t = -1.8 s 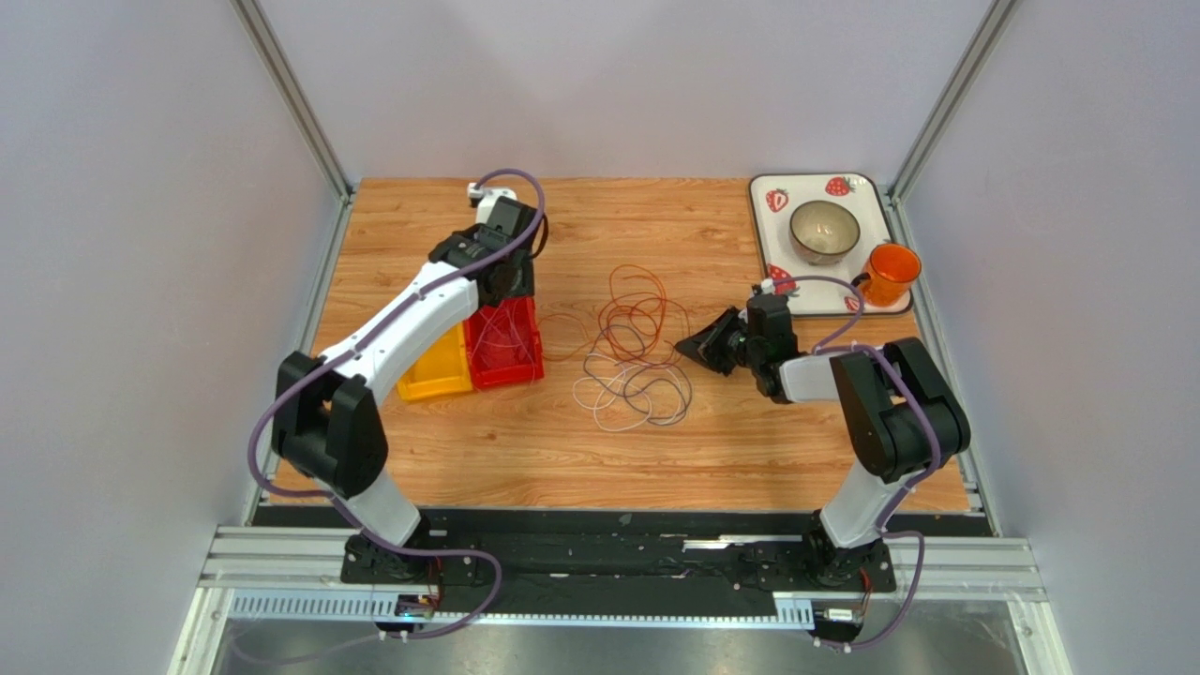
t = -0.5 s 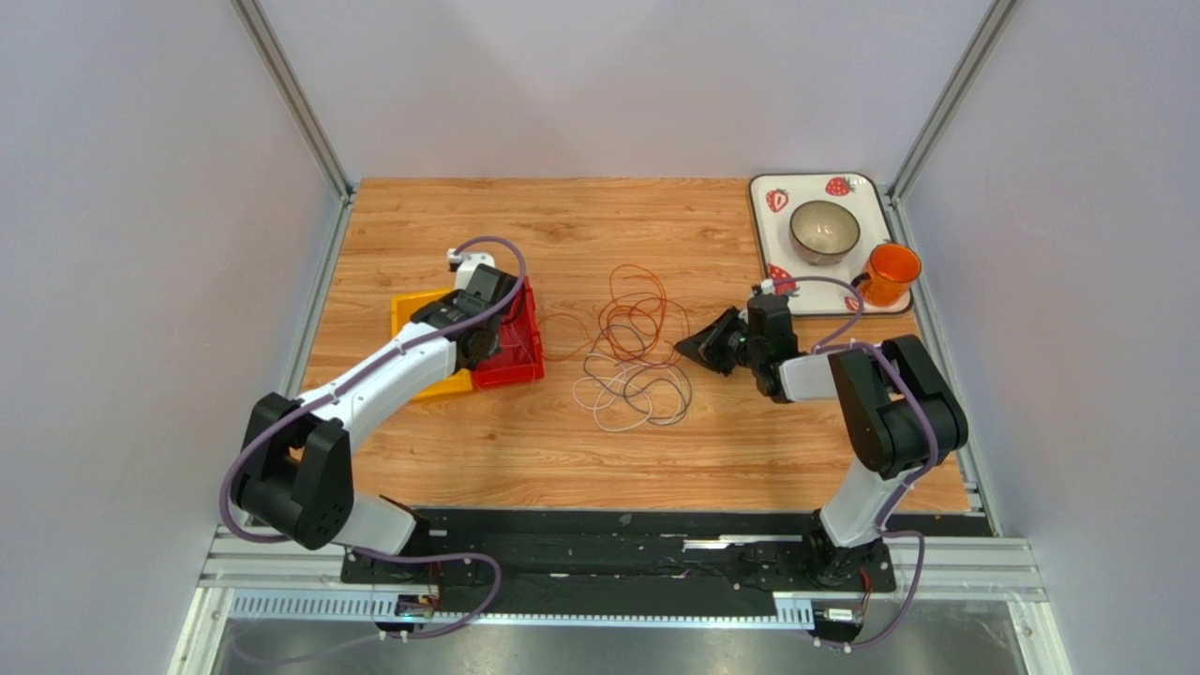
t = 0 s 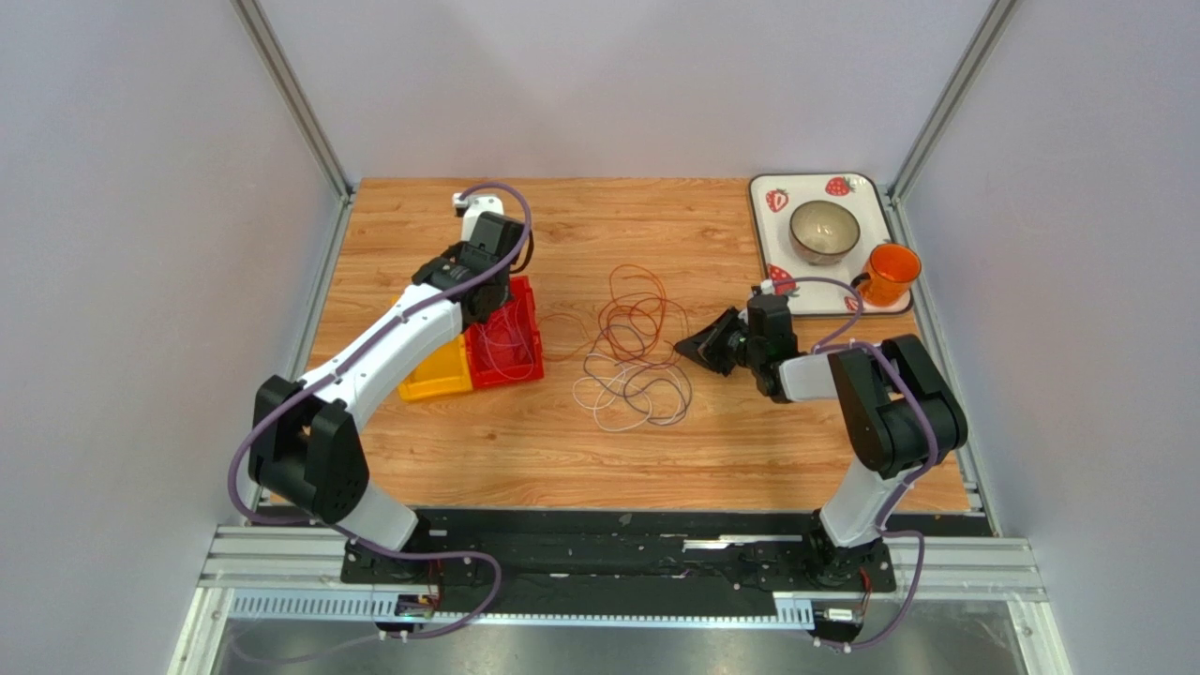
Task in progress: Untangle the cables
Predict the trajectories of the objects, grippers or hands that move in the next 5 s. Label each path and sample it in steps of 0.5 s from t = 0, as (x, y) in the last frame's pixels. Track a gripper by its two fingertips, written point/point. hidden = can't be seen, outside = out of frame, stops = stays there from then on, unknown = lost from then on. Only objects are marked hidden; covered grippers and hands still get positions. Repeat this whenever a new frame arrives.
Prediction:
robot's left gripper: (481, 289)/(481, 289) (478, 260)/(478, 260) (477, 304)/(477, 304) (484, 321)/(484, 321) (476, 322)/(502, 318) (471, 295)/(496, 292) (541, 328)/(569, 333) (611, 352)/(634, 365) (631, 361)/(650, 375) (636, 347)/(649, 356) (641, 355)/(644, 357)
robot's right gripper: (677, 346)/(677, 346) (677, 345)/(677, 345) (677, 343)/(677, 343) (677, 345)/(677, 345) (677, 344)/(677, 344) (676, 344)/(676, 344) (653, 339)/(653, 339) (642, 336)/(642, 336) stops

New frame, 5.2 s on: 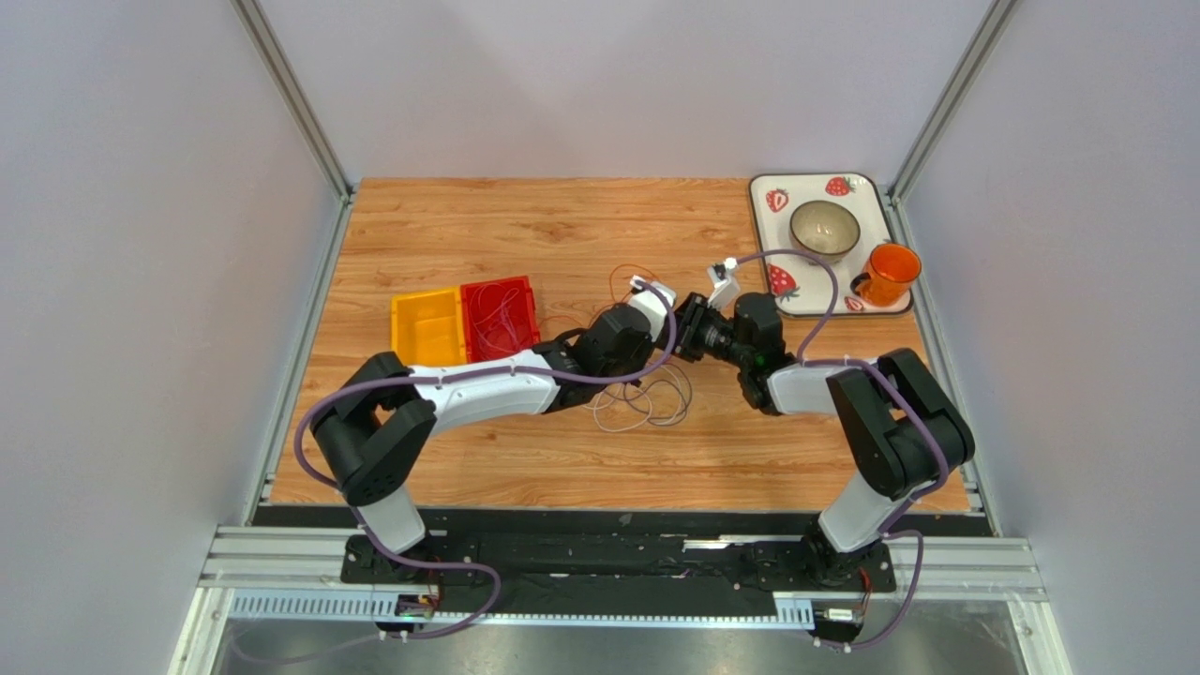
red cable: (624, 332) (612, 323) (585, 302) (541, 260) (504, 261) (535, 323) (540, 330) (548, 333) stops
robot's left gripper: (640, 353)/(640, 353) (588, 264)/(588, 264) (522, 210)/(522, 210) (462, 141)/(462, 141) (383, 131)/(383, 131) (427, 252)/(427, 252) (468, 264)/(468, 264) (503, 276)/(503, 276) (503, 288)/(503, 288) (494, 323)/(509, 320) (505, 272)/(540, 271)

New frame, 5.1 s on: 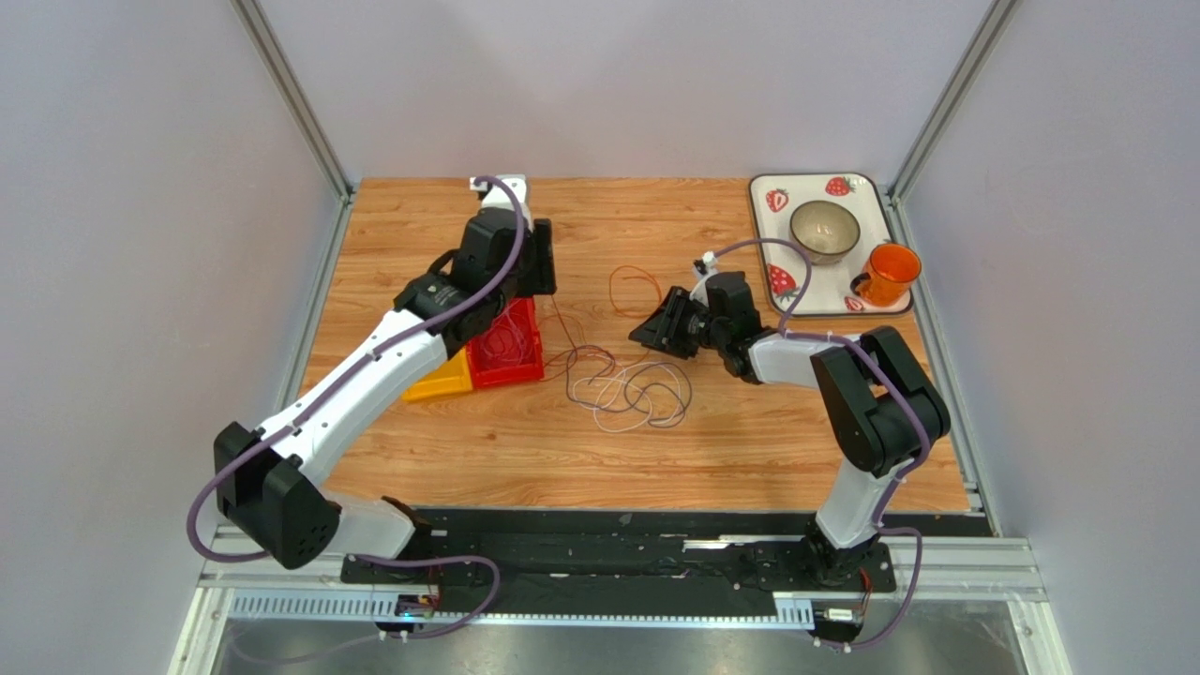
red cable: (549, 337) (549, 337) (549, 337) (549, 337) (547, 332) (539, 312) (525, 306) (519, 306) stops
robot's left gripper: (514, 266)/(549, 266) (547, 300)/(576, 300) (546, 296)/(570, 295) (543, 303)/(559, 301) (555, 303)/(555, 303) (542, 233)/(542, 233) (494, 219)/(494, 219) (484, 216)/(484, 216) (490, 212)/(490, 212) (492, 212)/(492, 212) (464, 182)/(464, 182)
robot's right gripper: (631, 336)/(642, 342) (631, 337)/(641, 343) (634, 339)/(644, 345) (635, 340)/(644, 347) (635, 341)/(644, 347) (634, 340)/(643, 346) (632, 339)/(641, 345) (579, 350)/(593, 355) (558, 355)/(578, 355) (559, 356)/(561, 356) (576, 360)/(576, 360)

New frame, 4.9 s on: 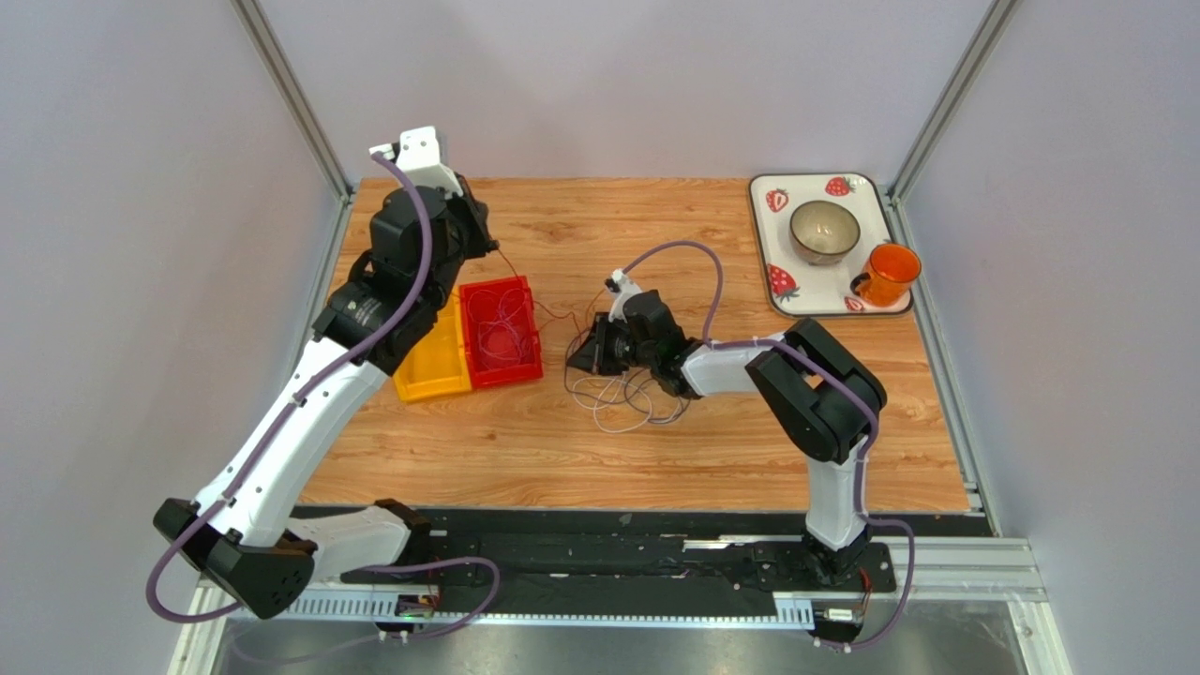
red cable: (519, 302) (490, 294) (488, 300) (501, 316) (504, 326) (519, 321) (520, 322) (508, 326) stops
robot's left gripper: (482, 206)/(482, 206) (408, 155)/(408, 155) (476, 194)/(476, 194) (487, 238)/(487, 238) (519, 251)/(519, 251) (563, 271)/(563, 271) (578, 264)/(578, 264) (523, 263)/(523, 263) (515, 281)/(515, 281) (509, 286)/(509, 286) (504, 307)/(504, 307)

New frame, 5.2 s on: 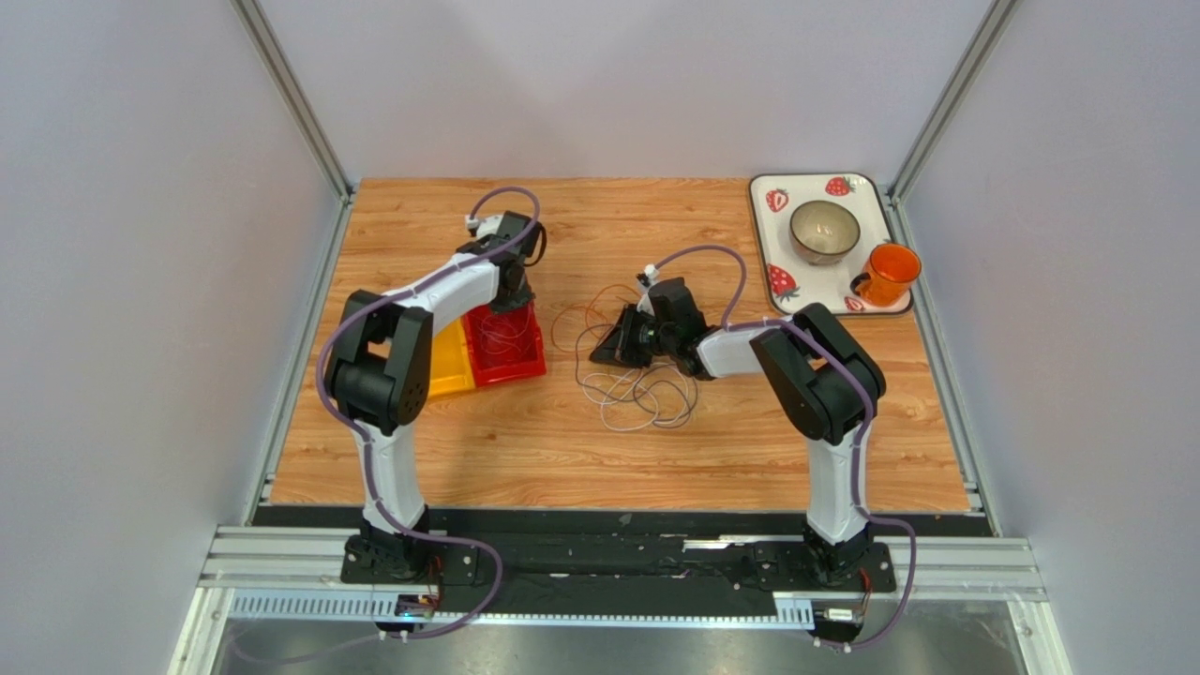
orange cable: (598, 321) (598, 321) (599, 321) (606, 321) (606, 321) (606, 321) (606, 321) (611, 314) (594, 278) (455, 204) (343, 236)
robot's left gripper: (506, 308)/(512, 306) (497, 280)/(520, 274) (513, 291)/(541, 288) (575, 303)/(603, 306) (583, 306)/(611, 309) (580, 316)/(595, 317) (589, 316)/(589, 316) (601, 293)/(601, 293) (597, 195)/(597, 195) (462, 65)/(462, 65) (300, 93)/(300, 93)
robot's right gripper: (592, 357)/(592, 357) (590, 355)/(590, 355) (590, 342)/(615, 344) (642, 331)/(669, 339) (660, 329)/(679, 343) (654, 325)/(669, 338) (654, 325)/(668, 337) (653, 324)/(666, 335) (652, 325)/(665, 336) (650, 323)/(662, 335) (638, 330)/(651, 340)

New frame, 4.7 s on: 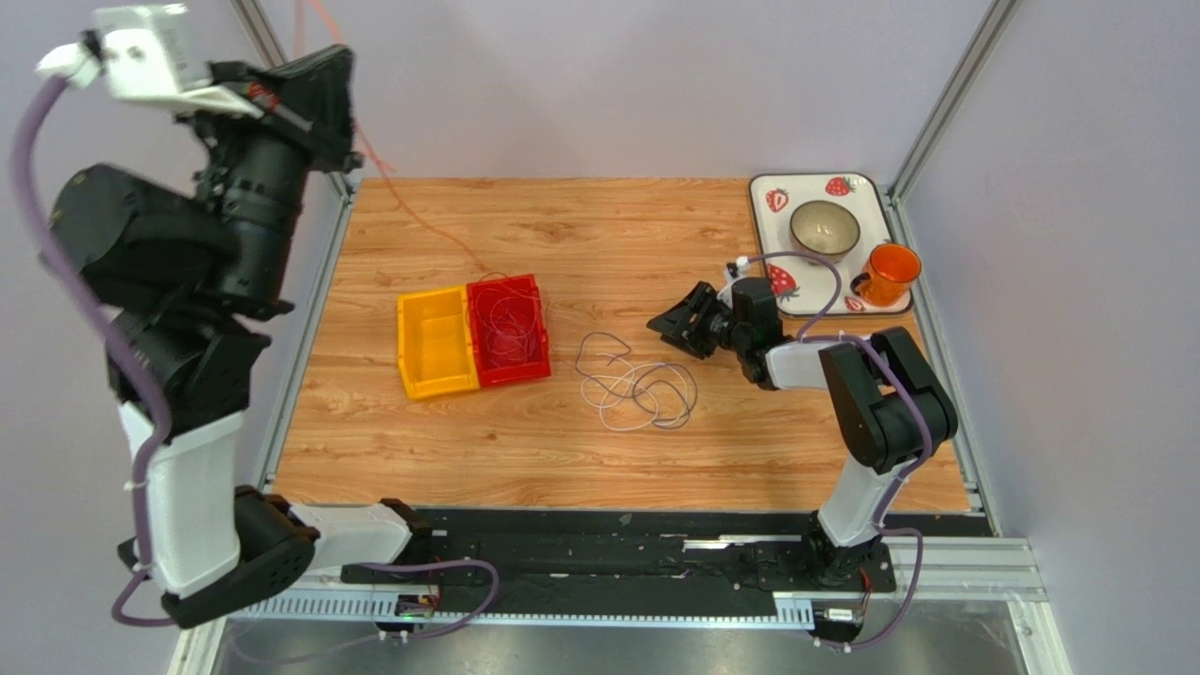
orange cable: (384, 173) (356, 279) (405, 377) (453, 409) (476, 427) stops
robot's left gripper: (352, 46)/(352, 46) (329, 112)/(329, 112) (325, 117)/(325, 117) (412, 202)/(412, 202) (436, 257)/(436, 257) (440, 292)/(440, 292) (431, 298)/(453, 290) (466, 323)/(488, 318) (509, 407)/(529, 406) (528, 455)/(546, 455) (540, 471)/(554, 472)
robot's right gripper: (649, 323)/(662, 334) (624, 335)/(638, 344) stops

